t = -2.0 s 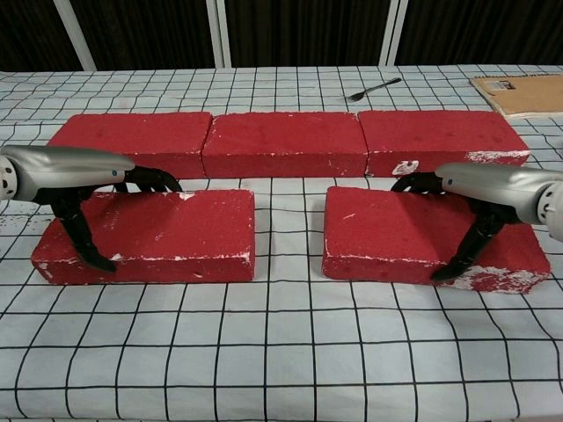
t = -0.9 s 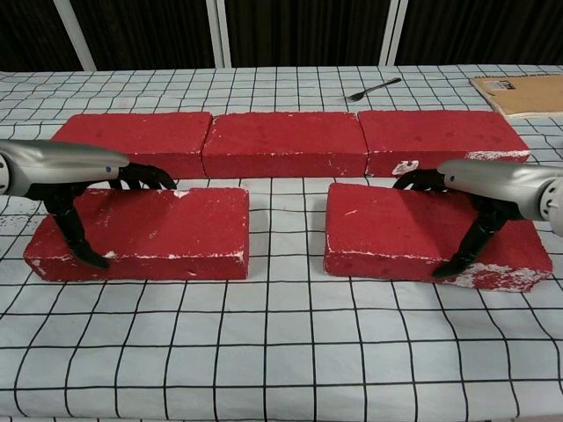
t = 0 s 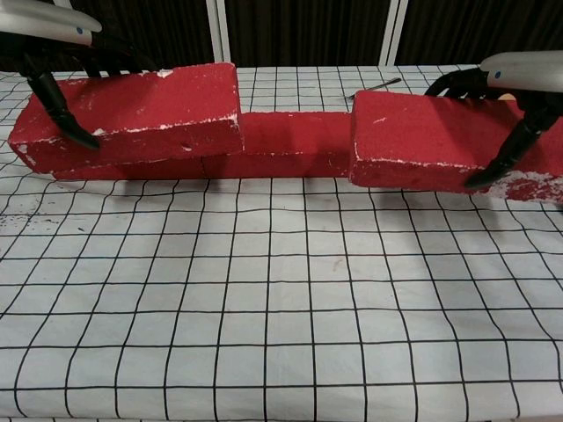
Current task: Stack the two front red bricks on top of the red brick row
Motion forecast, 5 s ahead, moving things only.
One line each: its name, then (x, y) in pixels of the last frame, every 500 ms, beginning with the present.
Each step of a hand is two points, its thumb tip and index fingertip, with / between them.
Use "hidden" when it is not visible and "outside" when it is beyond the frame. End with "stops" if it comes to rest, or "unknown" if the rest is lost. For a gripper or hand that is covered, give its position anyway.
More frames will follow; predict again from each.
red brick: (130, 119) (158, 88) (188, 92) (195, 104) (198, 109) (198, 109) (202, 109) (207, 111) (207, 113) (206, 112) (204, 109)
red brick with white patch: (466, 145) (452, 97) (416, 94) (385, 99) (374, 103) (377, 105) (379, 106) (381, 107) (380, 109) stops
left robot hand: (99, 146)/(159, 72) (132, 108)/(182, 50) (164, 112)/(208, 59) (171, 120)/(216, 70) (175, 123)/(218, 76) (176, 123)/(218, 77) (180, 124)/(222, 77) (184, 127)/(226, 78) (184, 128)/(226, 80) (183, 127)/(225, 79) (181, 124)/(223, 76)
right robot hand: (465, 185)/(425, 96) (453, 128)/(415, 58) (417, 119)/(383, 61) (387, 123)/(356, 65) (376, 127)/(344, 69) (379, 130)/(346, 73) (381, 131)/(348, 73) (382, 131)/(349, 74) (381, 134)/(348, 77) stops

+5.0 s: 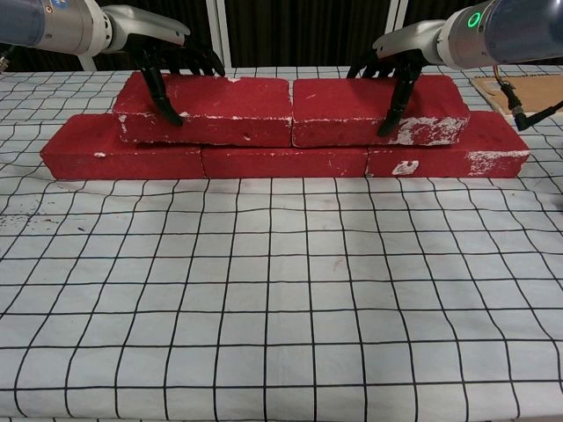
right robot hand: (378, 135)/(347, 78) (378, 134)/(347, 77) (379, 136)/(349, 80) (379, 138)/(349, 83) (377, 140)/(347, 84) (379, 139)/(349, 81) (381, 139)/(350, 81) (382, 140)/(351, 82) (384, 142)/(353, 83) stops

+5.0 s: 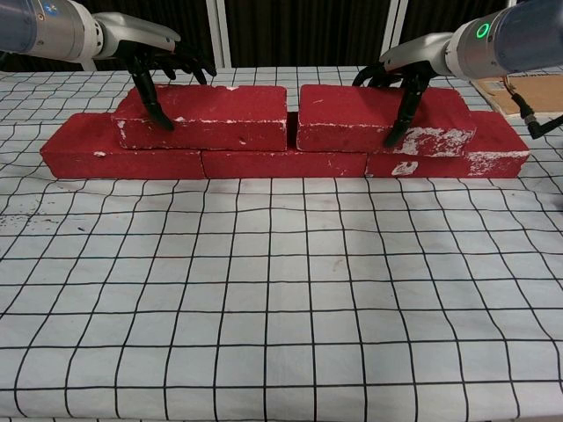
left robot hand: (172, 129)/(216, 76) (172, 130)/(215, 76) (172, 129)/(214, 75) (172, 129)/(214, 75) (171, 128)/(212, 73) (170, 129)/(211, 74) (165, 129)/(206, 74) (160, 129)/(202, 73) (159, 131)/(201, 76) (162, 133)/(203, 76) (154, 130)/(196, 74)
right robot hand: (385, 146)/(353, 86) (385, 143)/(351, 85) (388, 140)/(352, 83) (390, 139)/(354, 83) (393, 141)/(354, 84) (395, 141)/(357, 84) (398, 141)/(359, 84) (398, 140)/(360, 83) (398, 135)/(359, 78) (398, 128)/(359, 68) (405, 115)/(373, 60)

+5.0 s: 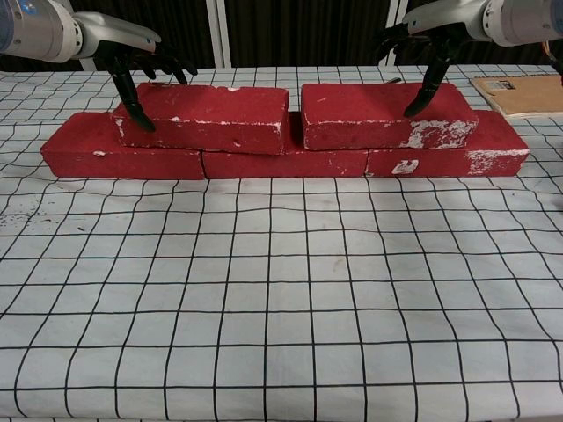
red brick: (202, 118) (203, 118) (203, 117) (205, 117) (206, 117) (205, 117) (204, 116) (204, 116) (206, 116) (217, 117) (223, 117)
left robot hand: (154, 130)/(196, 74) (152, 134)/(194, 78) (150, 133)/(190, 76) (155, 135)/(195, 78) (160, 135)/(201, 77) (151, 126)/(194, 67) (114, 108)/(161, 53) (54, 114)/(98, 78) (74, 148)/(120, 108) (86, 152)/(133, 108) (90, 150)/(137, 107)
right robot hand: (405, 115)/(373, 60) (415, 111)/(382, 43) (421, 113)/(384, 48) (425, 114)/(388, 49) (428, 114)/(392, 50) (431, 115)/(395, 51) (432, 120)/(395, 55) (433, 120)/(398, 55) (436, 118)/(404, 53) (441, 116)/(410, 50) (445, 116)/(416, 48)

